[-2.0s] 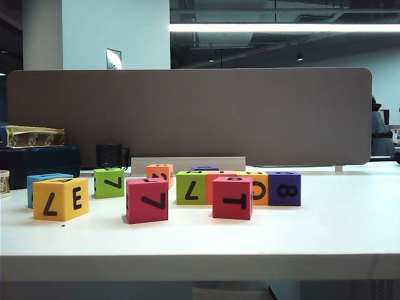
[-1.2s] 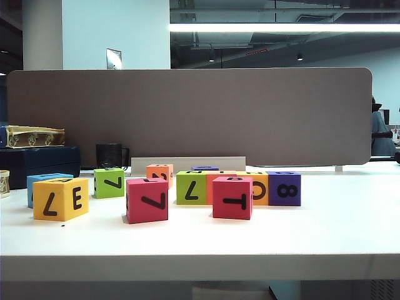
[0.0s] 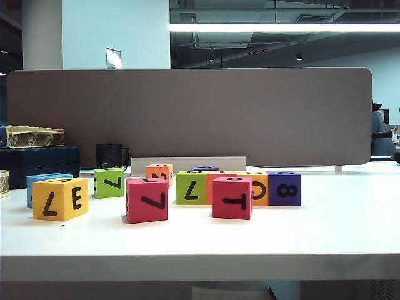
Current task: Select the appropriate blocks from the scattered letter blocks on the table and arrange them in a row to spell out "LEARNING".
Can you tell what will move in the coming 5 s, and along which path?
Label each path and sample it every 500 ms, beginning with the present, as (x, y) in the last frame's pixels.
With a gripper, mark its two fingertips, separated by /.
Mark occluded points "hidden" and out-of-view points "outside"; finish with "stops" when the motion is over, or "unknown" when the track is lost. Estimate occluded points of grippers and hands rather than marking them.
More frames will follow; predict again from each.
robot's left gripper: outside outside outside outside outside (32, 47)/(32, 46) (105, 77)/(106, 77) (141, 85)/(142, 85) (167, 98)/(168, 98) (202, 121)/(202, 121) (203, 134)/(203, 134)
robot's right gripper: outside outside (367, 1)/(367, 1) (299, 11)/(299, 11) (301, 18)/(301, 18) (304, 27)/(304, 27) (306, 28)/(306, 28) (291, 31)/(291, 31) (272, 23)/(272, 23) (274, 31)/(274, 31) (278, 38)/(278, 38)

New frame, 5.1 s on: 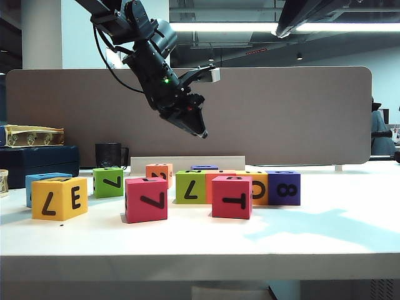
purple block with 5: (204, 179) (204, 179) (204, 179) (204, 179) (204, 179) (201, 174) (181, 150) (166, 149) (156, 162) (153, 172) (154, 180)
robot's left gripper: (199, 134)/(205, 136) (199, 145)/(212, 151) (202, 152)/(214, 161) (198, 163)/(209, 173) (197, 169)/(208, 179) (200, 172)/(207, 177) (177, 144)/(189, 148) (153, 149)/(170, 150) (138, 162)/(157, 162) (141, 178)/(161, 177) (144, 180)/(166, 179)
robot's right gripper: (279, 39)/(279, 39) (283, 43)/(283, 43) (288, 48)/(288, 48) (288, 48)/(288, 48) (288, 48)/(288, 48) (288, 48)/(288, 48) (286, 47)/(286, 47) (285, 45)/(285, 45) stops

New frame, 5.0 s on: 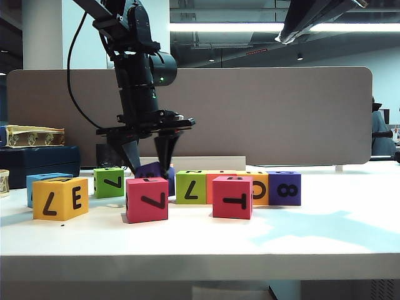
purple block with 5: (154, 180) (159, 190) (159, 190) (159, 190) (161, 190) (168, 189) stops
green block with L: (191, 187) (197, 188) (197, 188) (197, 188) (198, 188) (200, 187) stops
orange letter block: (221, 187) (229, 187) (229, 187) (229, 187) (229, 187) (230, 187) stops
yellow block with Q: (252, 188) (260, 188) (260, 188) (260, 188) (260, 188) (261, 188) stops
purple block with 8: (283, 188) (291, 187) (291, 187) (291, 187) (291, 187) (291, 187) (294, 187) stops
robot's left gripper: (144, 180)/(166, 179) (140, 189)/(172, 188) (140, 164)/(172, 163) (118, 148)/(132, 152) (121, 169)/(126, 170) (143, 187)/(148, 187) (133, 183)/(138, 184) (106, 148)/(117, 152) (101, 147)/(125, 151) (80, 153)/(106, 158) (90, 128)/(116, 128)

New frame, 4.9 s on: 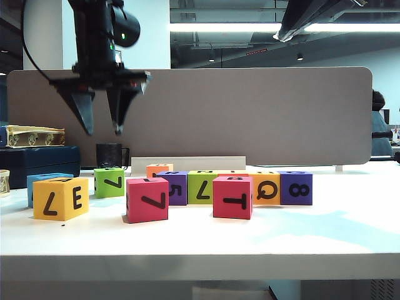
yellow block with L and E: (61, 199) (61, 199) (61, 199) (61, 199) (61, 199) (77, 196) (99, 190) (122, 179) (128, 179) (132, 177) (136, 182)
robot's left gripper: (91, 137)/(117, 137) (38, 150)/(68, 153) (47, 169)/(80, 172) (43, 171)/(85, 176) (38, 192)/(79, 197) (48, 192)/(77, 195) (87, 186)/(115, 184) (108, 177)/(134, 174) (115, 176)/(142, 174) (118, 174)/(145, 173) (122, 183)/(150, 180)
robot's right gripper: (281, 42)/(281, 42) (281, 41)/(281, 41) (279, 41)/(279, 41) (279, 41)/(279, 41) (262, 27)/(262, 27) stops

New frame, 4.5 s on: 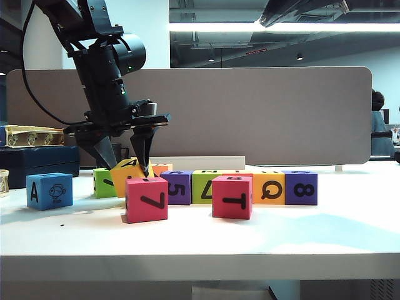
purple block with 5: (176, 187) (176, 187) (176, 187) (176, 187) (176, 187) (176, 187) (178, 188) (184, 189) stops
yellow block with L and E: (132, 177) (136, 183) (139, 188) (139, 189) (141, 189) (141, 189) (143, 189) (148, 189) stops
green block with L: (208, 187) (208, 187) (208, 187) (208, 187) (208, 187) (208, 187) (210, 187) (216, 187) stops
orange letter block: (238, 187) (238, 187) (238, 187) (238, 187) (238, 187) (238, 187) (239, 187) (246, 187) stops
yellow block with Q: (269, 187) (269, 187) (269, 187) (269, 187) (269, 187) (269, 187) (271, 187) (277, 187) stops
purple block with 8: (300, 187) (300, 187) (300, 187) (300, 187) (300, 187) (300, 187) (302, 187) (308, 187) stops
robot's left gripper: (119, 174)/(145, 173) (122, 183)/(150, 181) (118, 180)/(157, 175) (123, 171)/(161, 165) (124, 164)/(160, 160) (124, 166)/(160, 163) (123, 179)/(160, 175) (127, 184)/(165, 175) (128, 179)/(167, 169) (110, 150)/(146, 147) (110, 131)/(146, 130)

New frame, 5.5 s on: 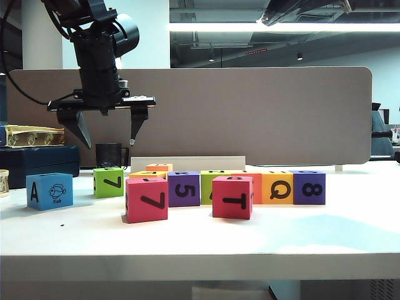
green block with V: (109, 183) (108, 183) (106, 183) (106, 165) (109, 168) (110, 176) (110, 183) (107, 189) stops
robot's left gripper: (90, 148)/(130, 145) (83, 175)/(122, 174) (93, 174)/(119, 173) (95, 154)/(119, 155) (100, 160)/(124, 159) (98, 172)/(123, 171) (99, 174)/(124, 173) (96, 175)/(129, 173) (66, 141)/(98, 146) (29, 149)/(60, 155) (35, 177)/(59, 183)

